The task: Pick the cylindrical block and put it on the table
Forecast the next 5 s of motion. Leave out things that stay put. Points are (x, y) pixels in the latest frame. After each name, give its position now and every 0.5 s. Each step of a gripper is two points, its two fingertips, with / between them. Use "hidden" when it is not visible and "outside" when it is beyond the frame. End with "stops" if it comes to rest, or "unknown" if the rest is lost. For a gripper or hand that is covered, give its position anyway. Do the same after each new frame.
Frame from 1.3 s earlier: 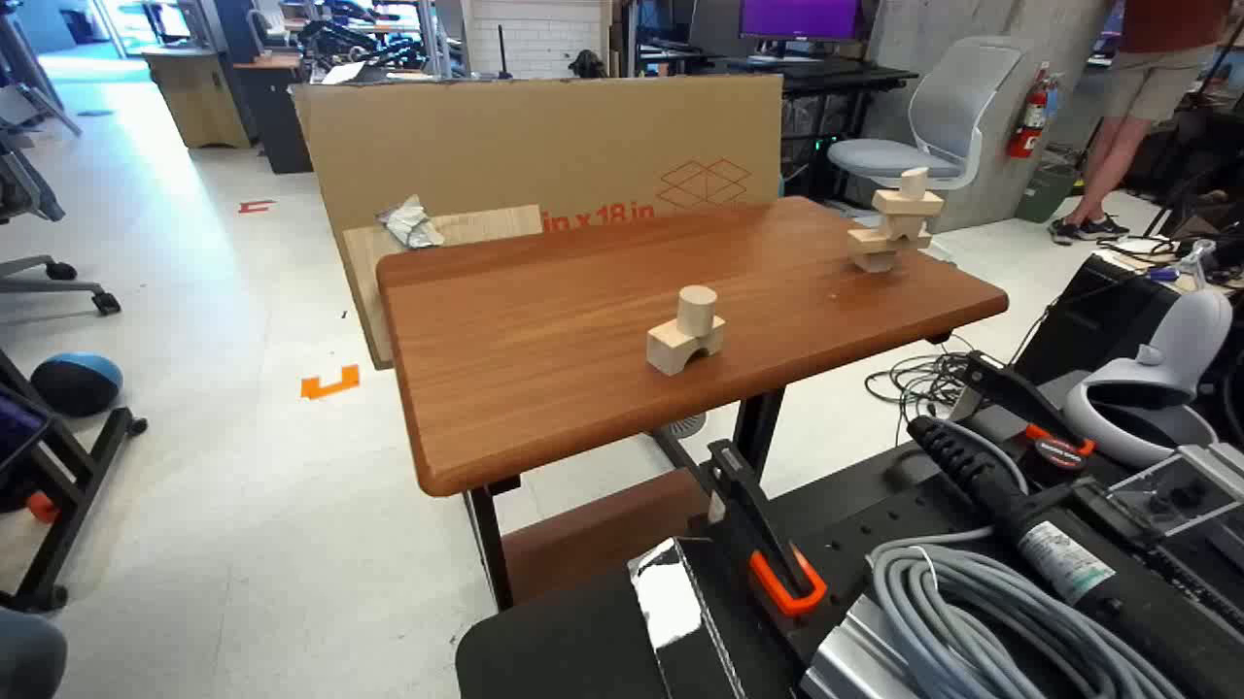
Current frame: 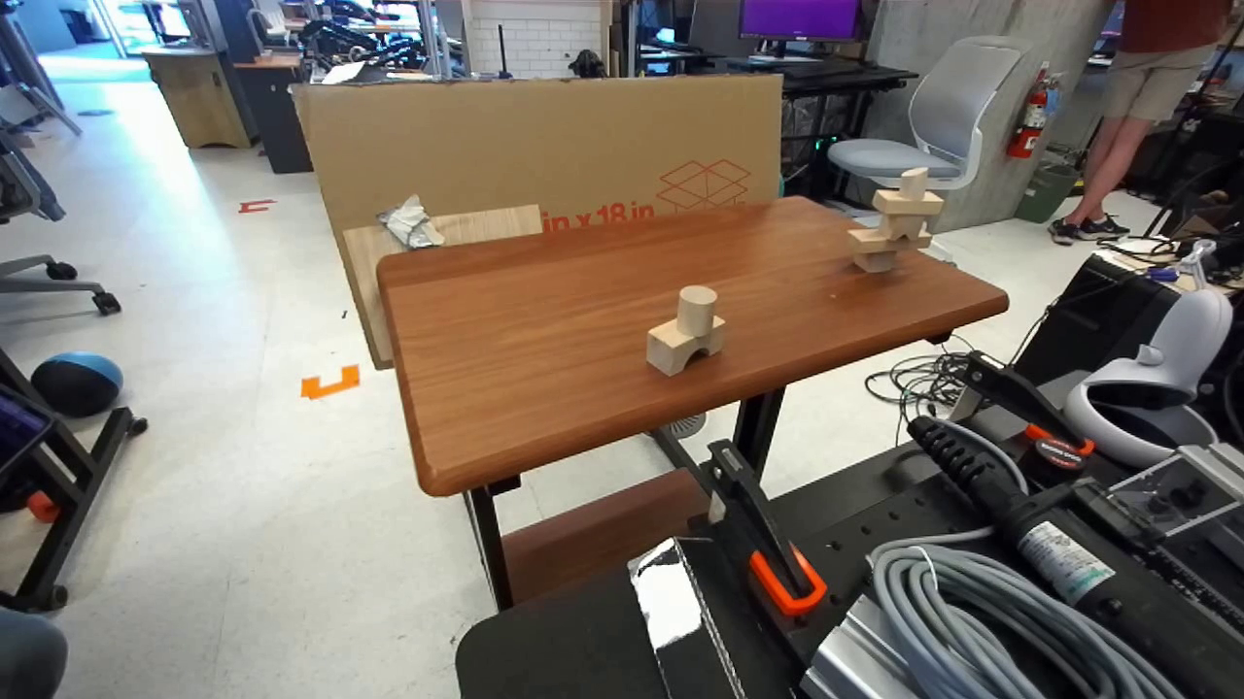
wooden cylindrical block: (696, 311) (696, 311) (696, 311) (696, 311) (696, 311) (696, 311) (696, 311) (685, 285) (661, 212) (627, 233) (608, 256)
gripper: outside (911, 29)/(802, 20) (841, 167)/(755, 191) (796, 236)/(733, 284) (734, 264)/(670, 312) (718, 275)/(657, 321) (699, 299)/(672, 319) (689, 280)/(665, 290) (667, 208)/(642, 214) (633, 229)/(608, 234) (618, 253)/(594, 258)

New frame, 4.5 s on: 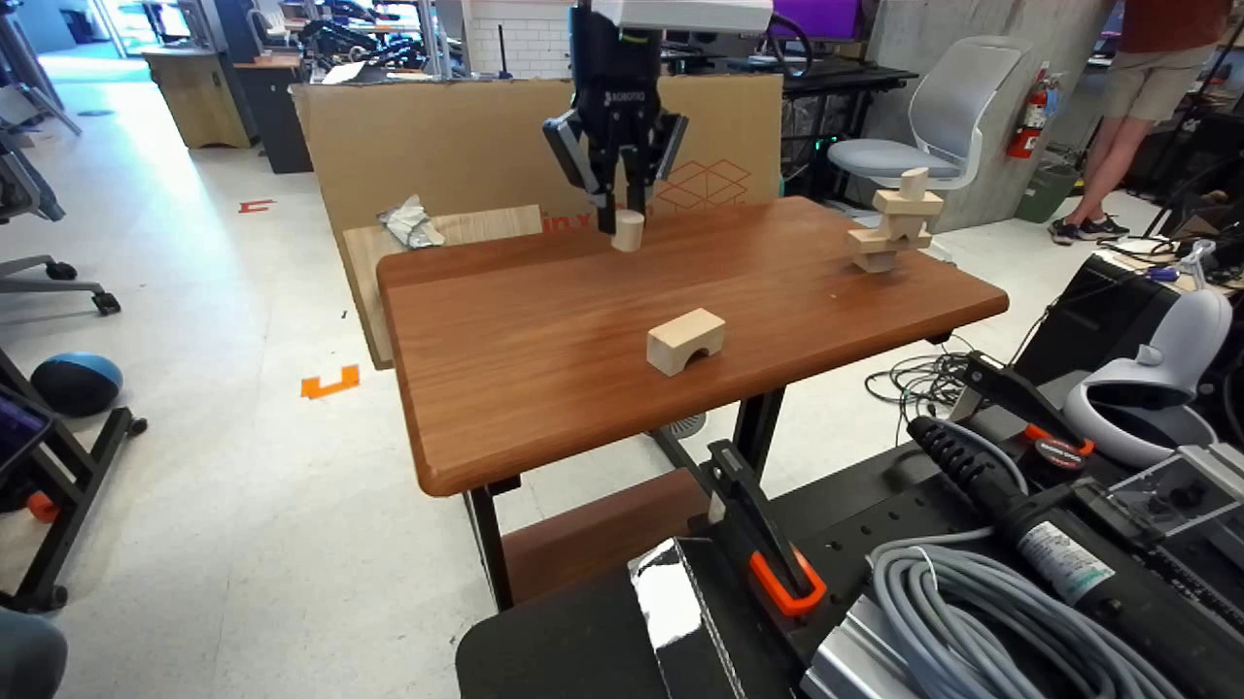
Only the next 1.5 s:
wooden cylindrical block: (628, 231) (610, 255) stops
gripper: (635, 227)/(610, 232) (618, 252)/(594, 257) (626, 233)/(577, 243) (671, 94)/(585, 100)

